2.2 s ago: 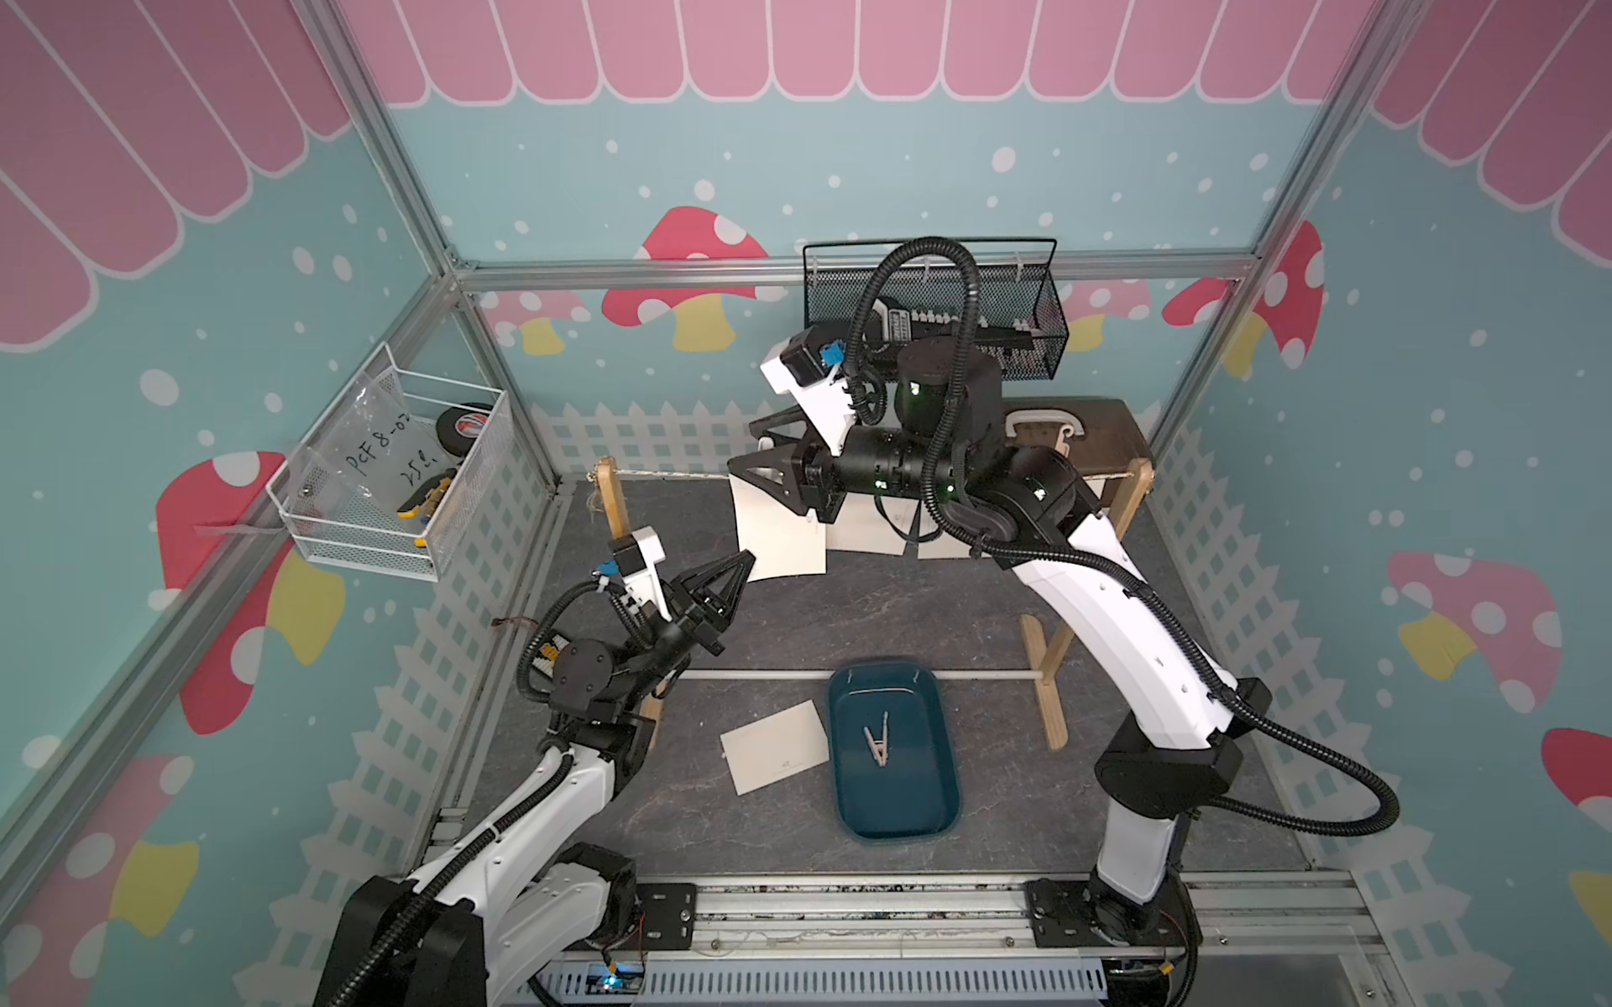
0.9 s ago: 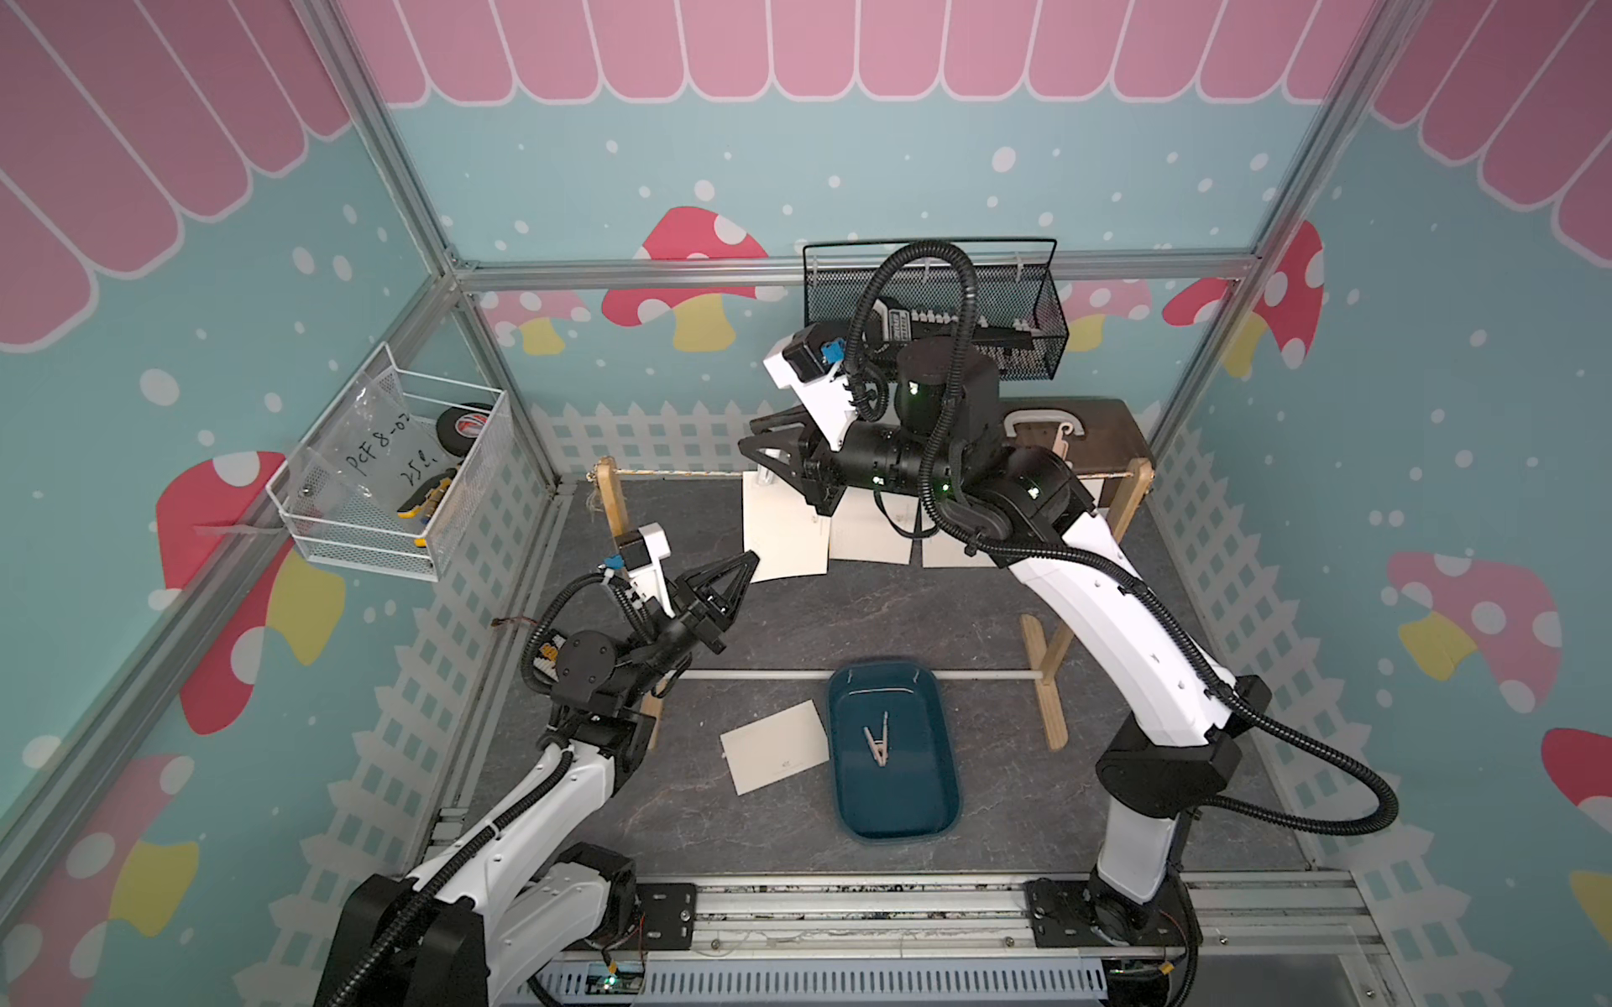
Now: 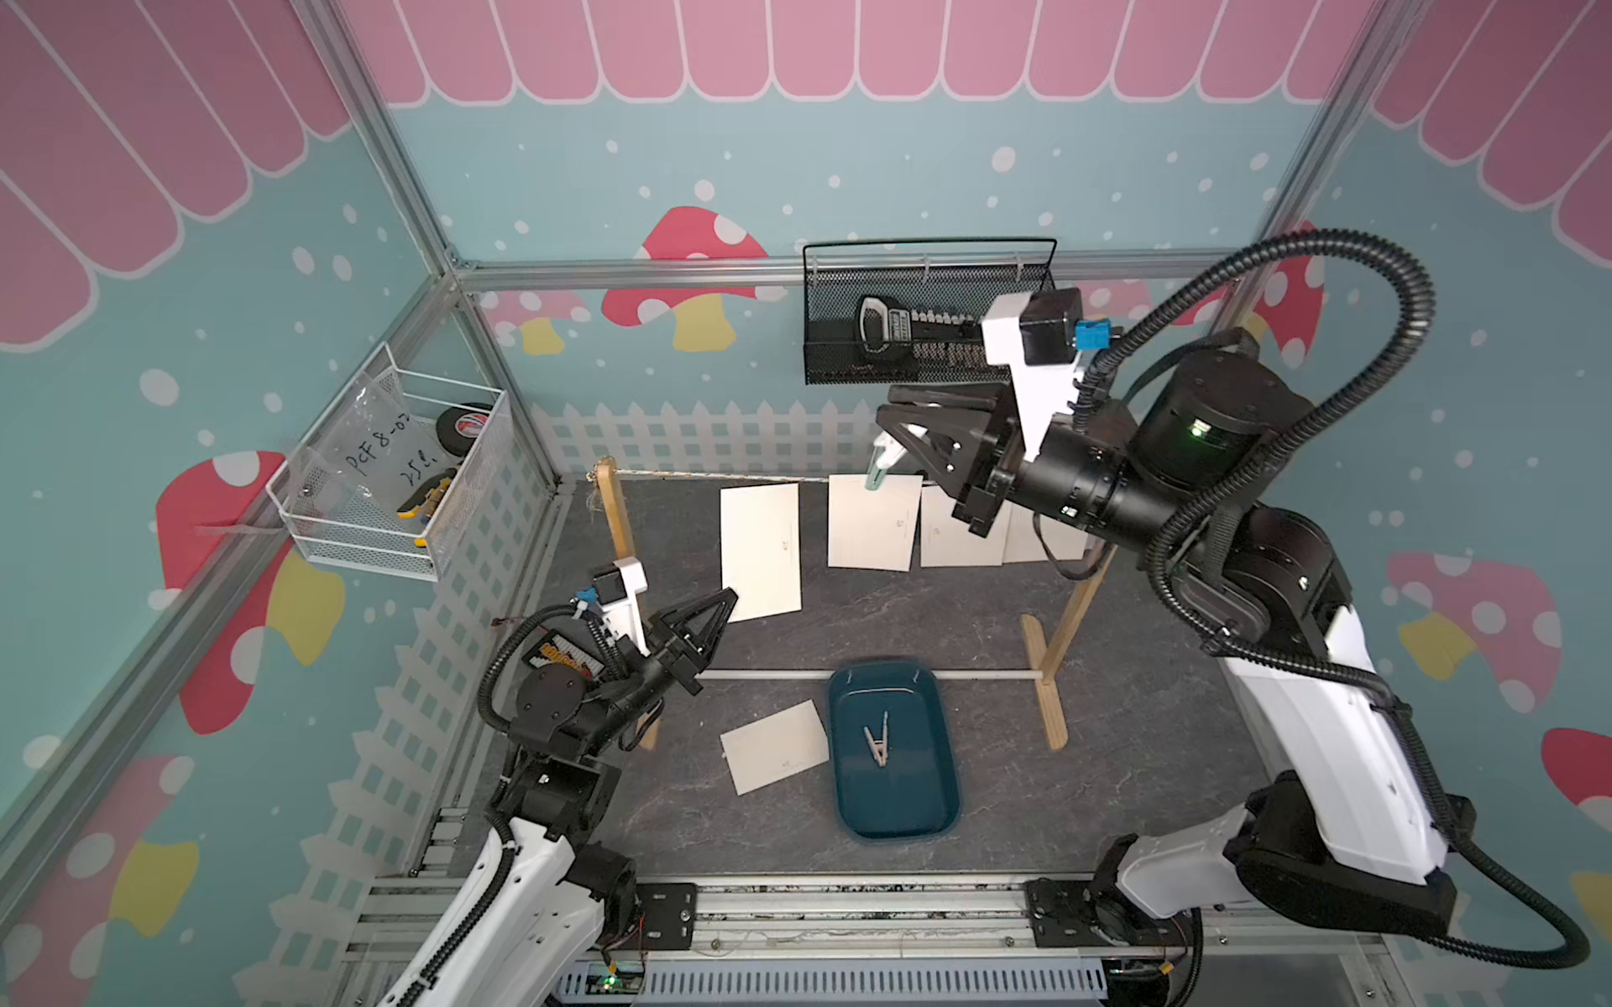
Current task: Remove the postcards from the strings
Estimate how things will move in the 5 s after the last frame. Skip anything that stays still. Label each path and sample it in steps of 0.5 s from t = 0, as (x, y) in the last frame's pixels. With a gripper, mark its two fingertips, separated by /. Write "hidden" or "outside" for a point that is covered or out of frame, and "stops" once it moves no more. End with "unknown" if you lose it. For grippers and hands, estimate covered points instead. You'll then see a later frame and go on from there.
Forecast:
cream postcard: (761, 551) (768, 621) (787, 700) (767, 744) (783, 758) stops
white clothespin: (889, 453) (934, 603) (938, 740) (916, 735) stops
robot's left gripper: (734, 593)/(734, 594) (743, 652)/(744, 652) (762, 727)/(763, 727) (745, 765)/(746, 765) (733, 779)/(754, 770) (726, 753)/(752, 744) (733, 702)/(772, 697) (750, 630)/(797, 644) (792, 566)/(840, 591) (792, 533)/(834, 560) (824, 531)/(850, 553)
robot's right gripper: (880, 412)/(886, 403) (942, 631)/(945, 625) (922, 719)/(926, 716) (903, 714)/(907, 711) (892, 719)/(897, 718) (891, 724)/(896, 722) (881, 723)/(910, 710) (936, 627)/(972, 600) (944, 546)/(989, 508) (923, 508)/(964, 462) (905, 518)/(944, 476)

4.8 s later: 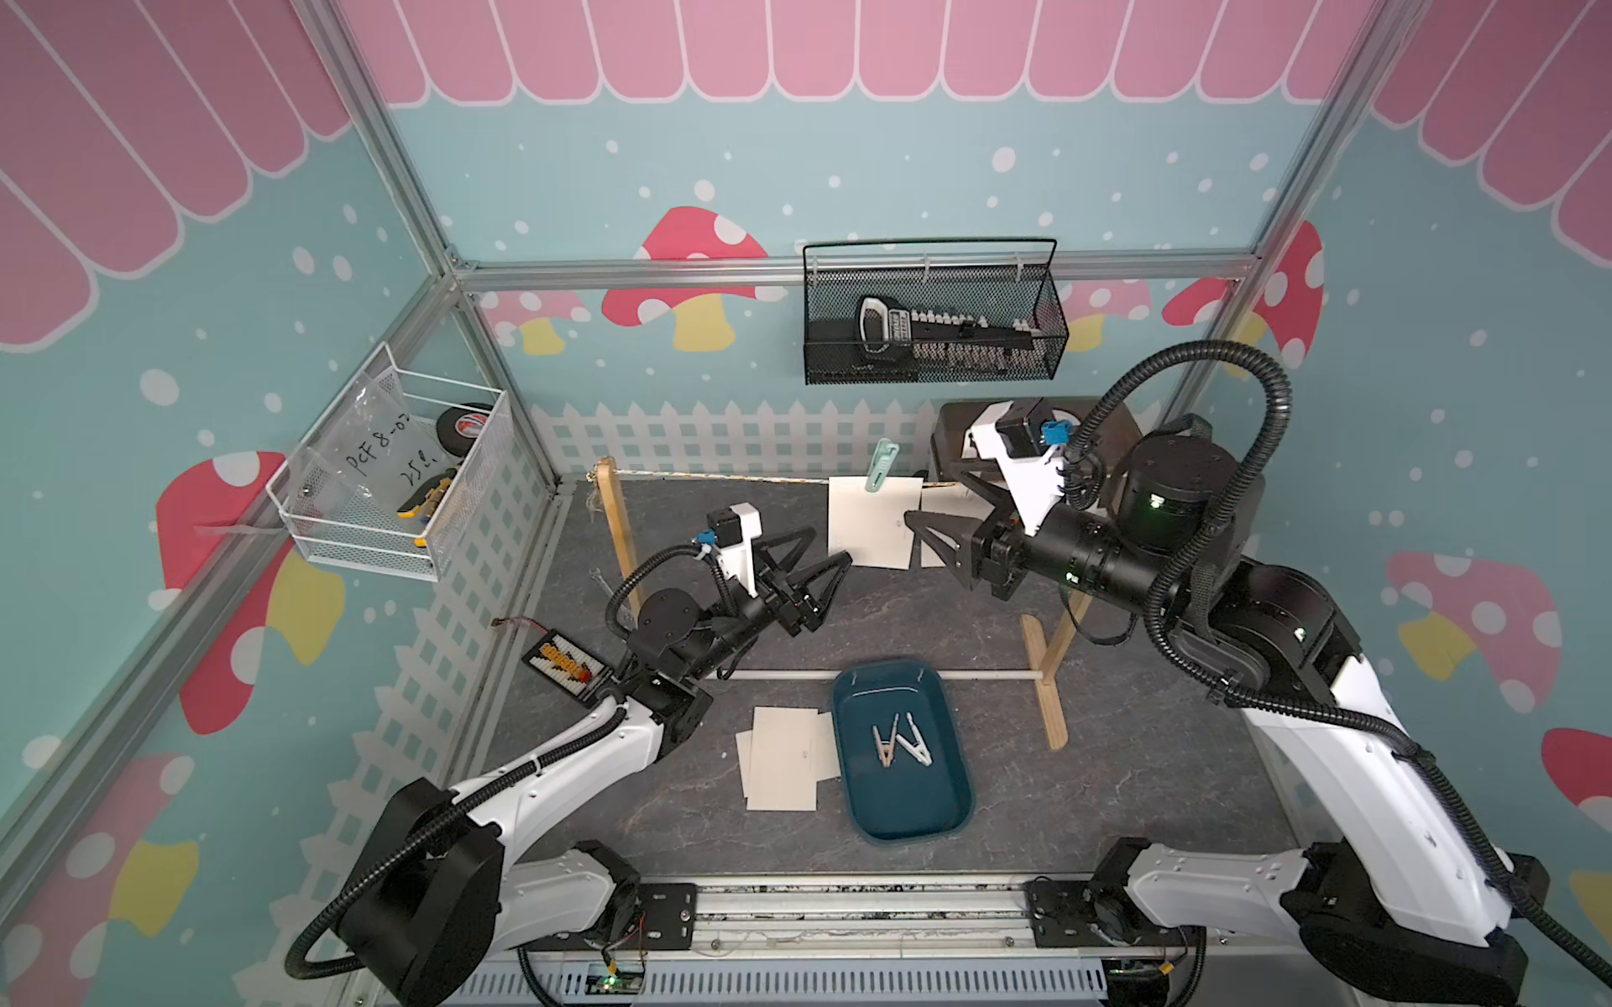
mint green clothespin: (882, 466) (882, 466) (882, 464) (882, 456) (882, 448) (882, 441) (884, 436) (887, 430) (889, 430) (889, 438) (889, 448)
robot's left gripper: (815, 531)/(848, 557) (845, 532)/(861, 549) (853, 541)/(861, 551) (857, 546)/(861, 551) stops
robot's right gripper: (908, 515)/(947, 472) (903, 515)/(941, 474) (895, 512)/(933, 472) (884, 481)/(923, 447) (886, 465)/(926, 434) (880, 454)/(919, 423) (873, 449)/(911, 417) (865, 446)/(906, 413) (852, 447)/(889, 417) stops

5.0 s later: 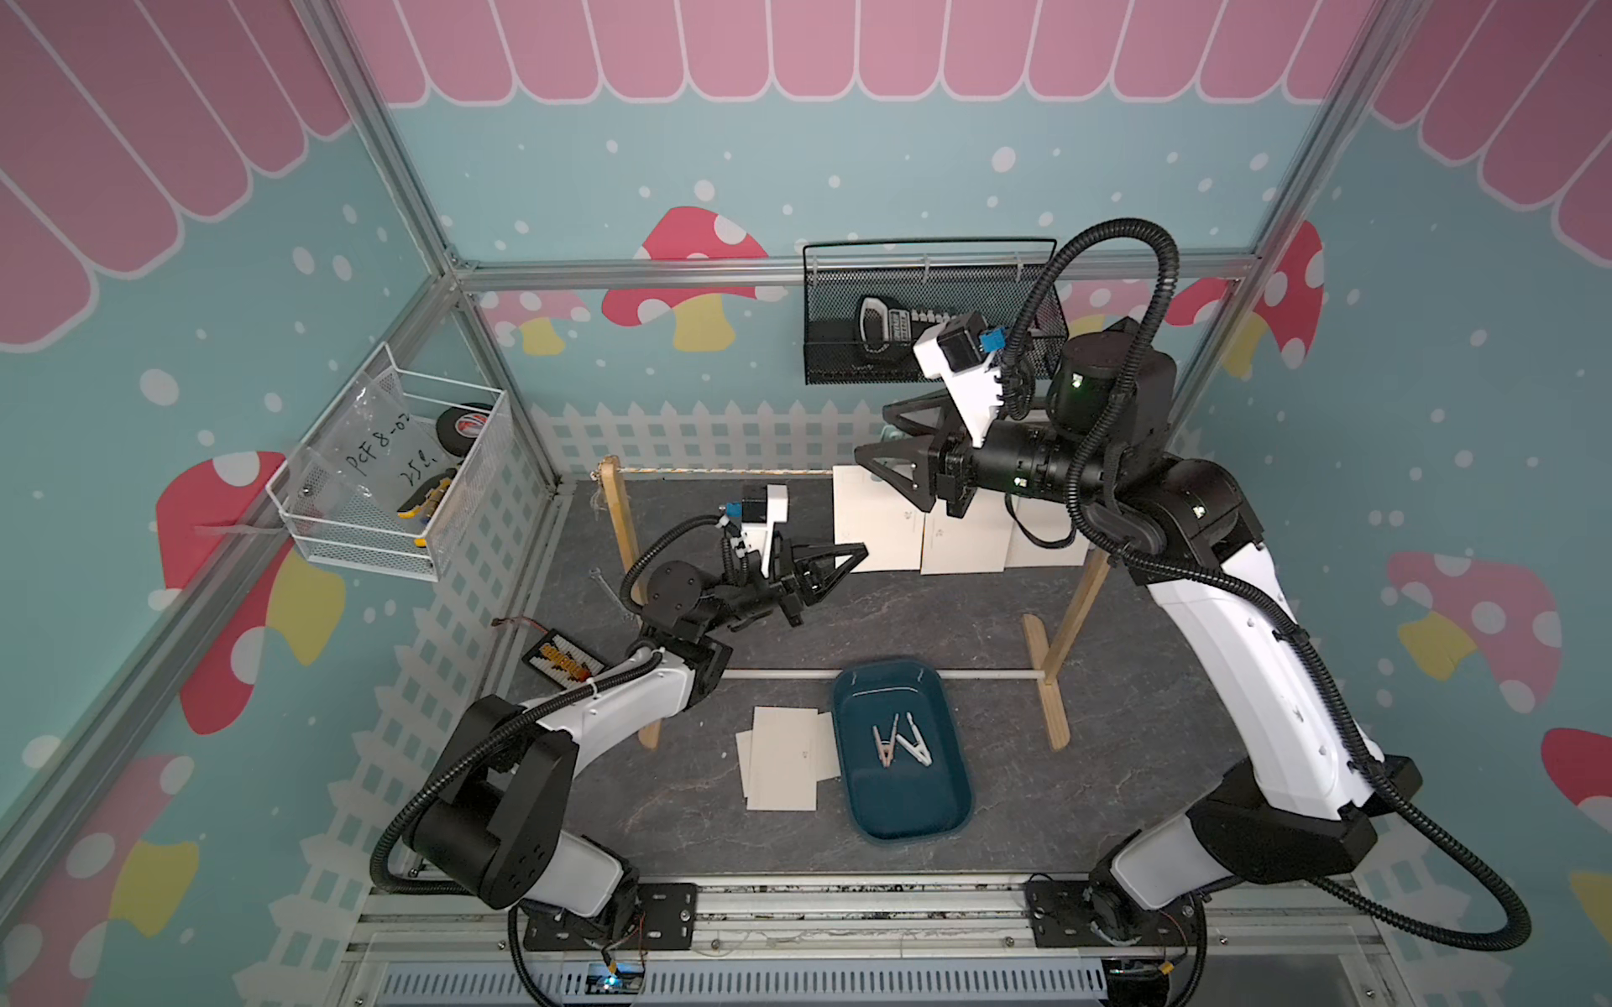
cream postcard: (879, 516) (879, 517) (879, 518) (878, 519) (870, 529) (857, 577) (810, 658) (777, 725) (771, 755) stops
mint green clothespin: (889, 448) (888, 454) (887, 461) (892, 455) (919, 450) (979, 516) (972, 655) (938, 728) (903, 743) (891, 748) (887, 754)
robot's left gripper: (866, 550)/(866, 550) (865, 548)/(865, 549) (865, 549)/(865, 549) (866, 549)/(866, 550) (853, 562)/(853, 563) (840, 619)/(840, 619) (797, 696)/(797, 696) (762, 759)/(763, 759) (759, 783)/(760, 782) (747, 785)/(767, 777) (712, 784)/(753, 770)
robot's right gripper: (858, 454)/(883, 419) (857, 462)/(873, 436) (861, 451)/(868, 440) (870, 435)/(876, 427) (906, 404)/(911, 397) (991, 509)/(997, 501) (976, 654)/(981, 650) (912, 716)/(917, 712) (895, 721)/(901, 718) (881, 725)/(887, 722) (875, 728)/(881, 726)

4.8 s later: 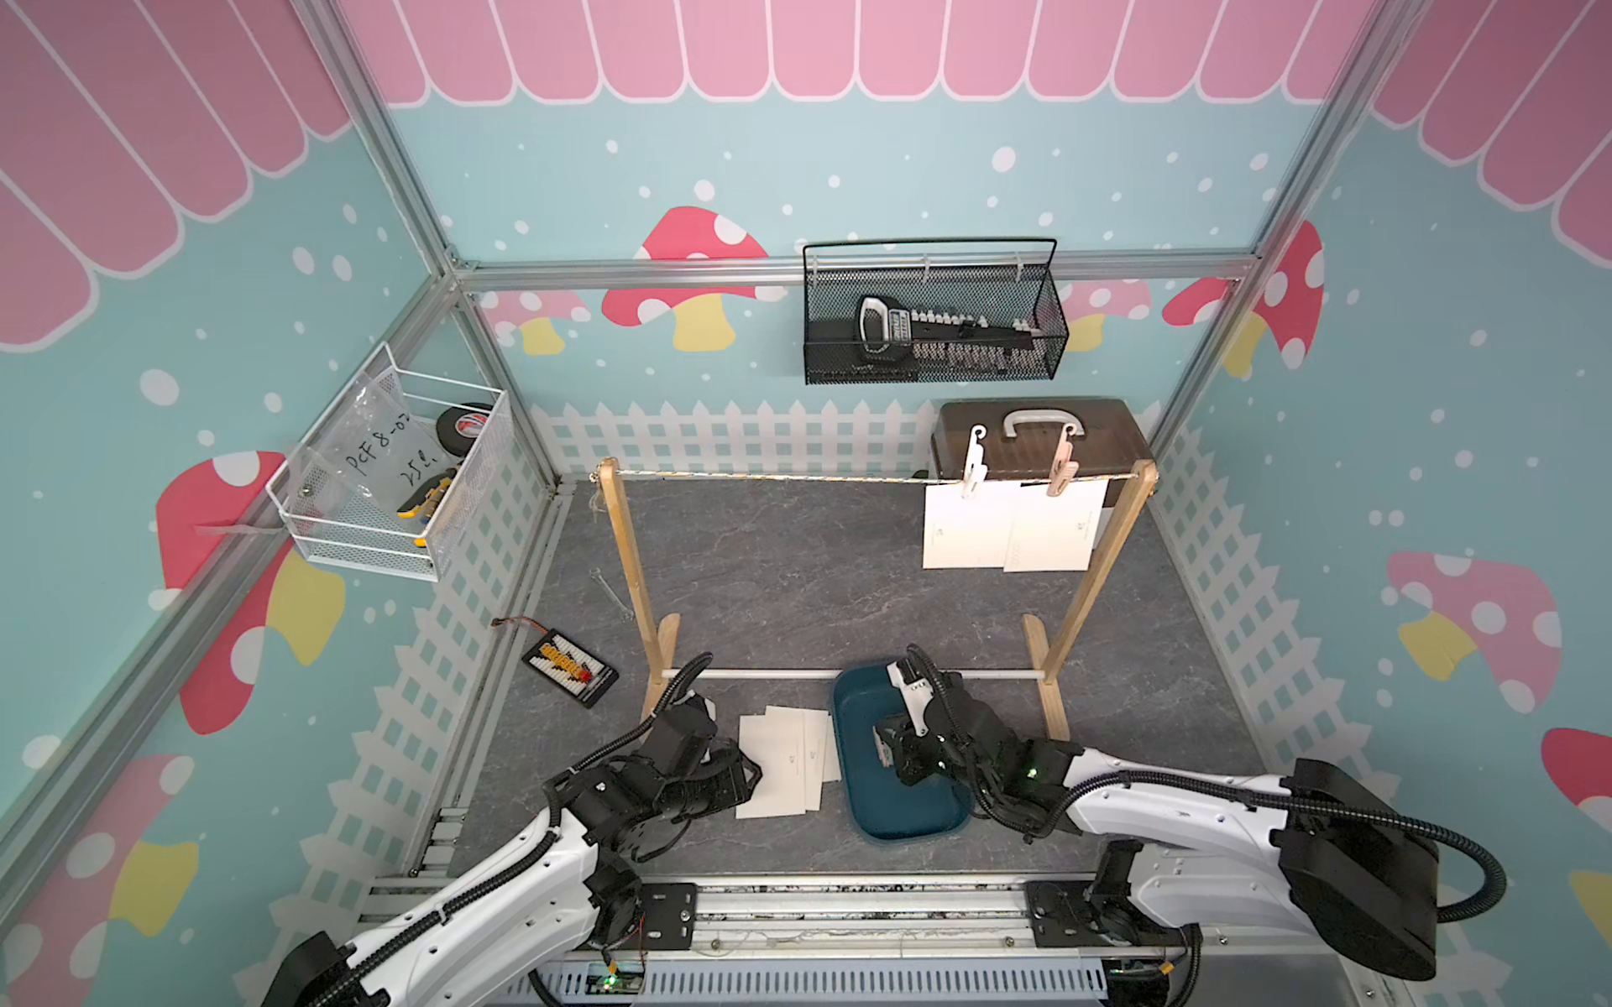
mint green clothespin: (887, 748) (887, 763) (876, 806) stops
robot's left gripper: (730, 783)/(759, 773) (712, 760)/(759, 747) (760, 676)/(800, 679) (842, 585)/(883, 609) (898, 551)/(943, 586) (926, 538)/(967, 574) (935, 546)/(957, 572) (951, 556)/(958, 566) (958, 567)/(959, 570) stops
robot's right gripper: (877, 727)/(883, 725) (869, 733)/(886, 725) (868, 672)/(895, 654) (955, 543)/(991, 512) (1001, 468)/(1036, 431) (1028, 465)/(1060, 431) (1021, 477)/(1048, 443) (1017, 480)/(1042, 446) (1001, 481)/(1023, 450) (984, 470)/(1004, 442) (978, 465)/(997, 440)

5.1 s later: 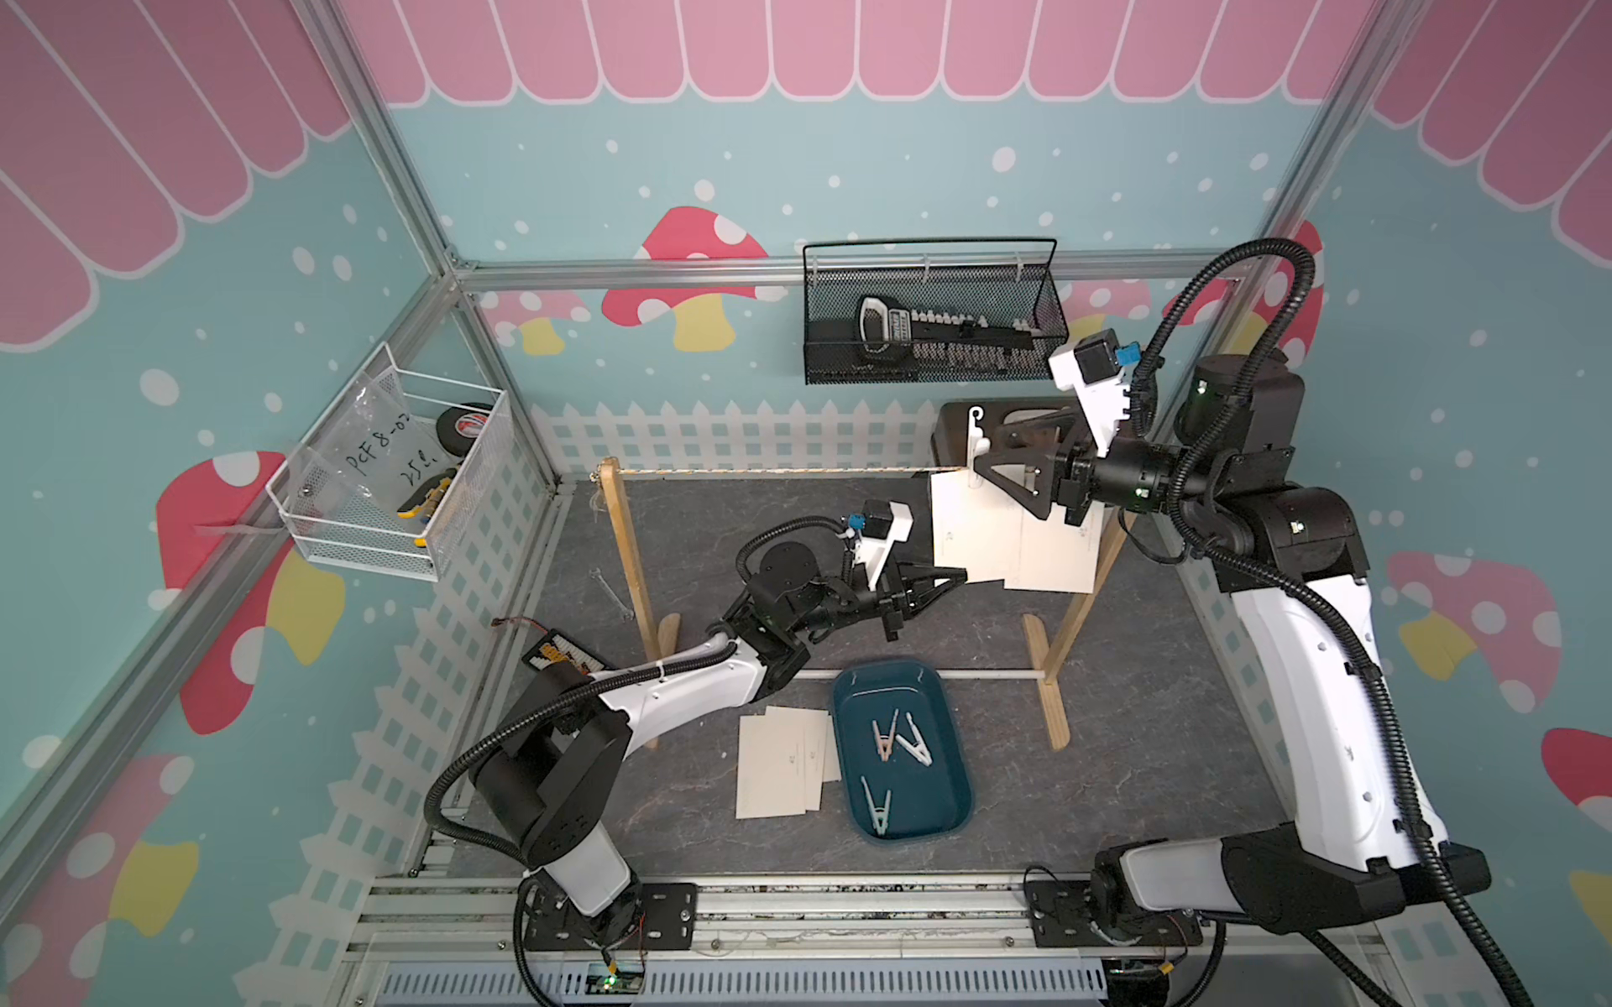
cream postcard: (975, 524) (975, 526) (975, 526) (975, 526) (973, 526) (971, 528) (966, 532) (965, 533) (965, 531) (961, 535) (927, 554)
white clothespin: (975, 446) (975, 446) (973, 446) (972, 446) (970, 447) (970, 455) (968, 463) (967, 468) (967, 468) (974, 472) (1006, 505)
robot's right gripper: (977, 462)/(996, 438) (963, 458)/(985, 433) (949, 454)/(977, 428) (941, 454)/(969, 428) (940, 463)/(960, 431) (945, 467)/(958, 437) (949, 478)/(956, 448) (949, 484)/(955, 457) (949, 477)/(953, 458) (948, 469)/(951, 455) (962, 440)/(967, 430)

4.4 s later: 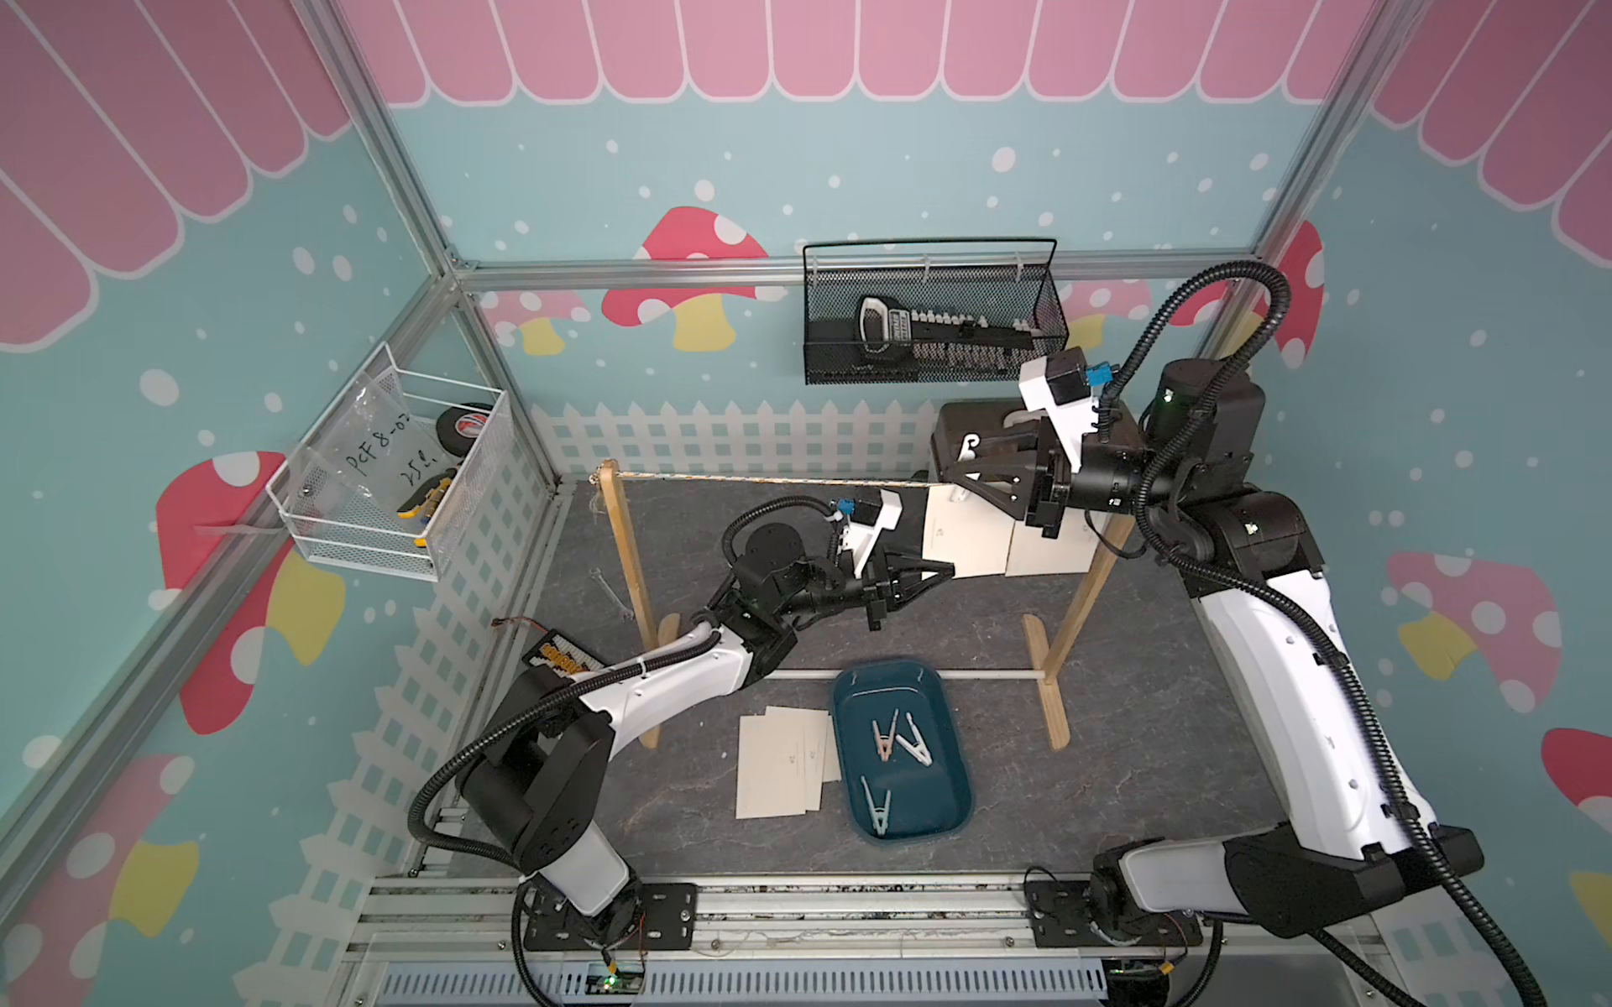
cream postcard: (967, 531) (934, 550) (901, 569) (861, 600) (801, 675) (782, 723) (778, 750) stops
white clothespin: (967, 466) (1000, 498) (1032, 530) (1047, 581) (980, 692) (920, 731) (900, 744) (898, 745) (889, 750) (877, 757) (874, 758)
robot's left gripper: (953, 569)/(953, 570) (953, 570)/(954, 570) (927, 592)/(928, 593) (845, 653)/(846, 654) (792, 727)/(793, 727) (773, 769)/(774, 768) (763, 792)/(783, 786) (743, 778)/(775, 771) (751, 731)/(788, 725) (809, 656)/(843, 662) (902, 570)/(937, 591)
robot's right gripper: (948, 471)/(951, 456) (955, 449)/(959, 438) (1023, 431)/(1029, 420) (1036, 570)/(1040, 560) (970, 680)/(974, 674) (891, 727)/(896, 721) (885, 736)/(891, 732) (885, 739)/(891, 735) (880, 746)/(892, 739) (883, 702)/(910, 676) (985, 574)/(1028, 542)

